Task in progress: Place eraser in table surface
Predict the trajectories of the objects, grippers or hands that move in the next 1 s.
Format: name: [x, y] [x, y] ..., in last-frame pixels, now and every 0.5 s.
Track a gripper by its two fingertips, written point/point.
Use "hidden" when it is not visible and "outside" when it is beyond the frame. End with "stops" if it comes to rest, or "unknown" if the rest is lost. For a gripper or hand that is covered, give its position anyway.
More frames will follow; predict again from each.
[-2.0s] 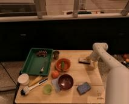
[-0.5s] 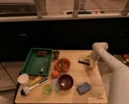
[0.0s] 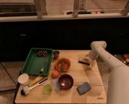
robot's right gripper: [93, 67]/[86, 58] [90, 67]/[83, 57] [86, 65]/[83, 60]

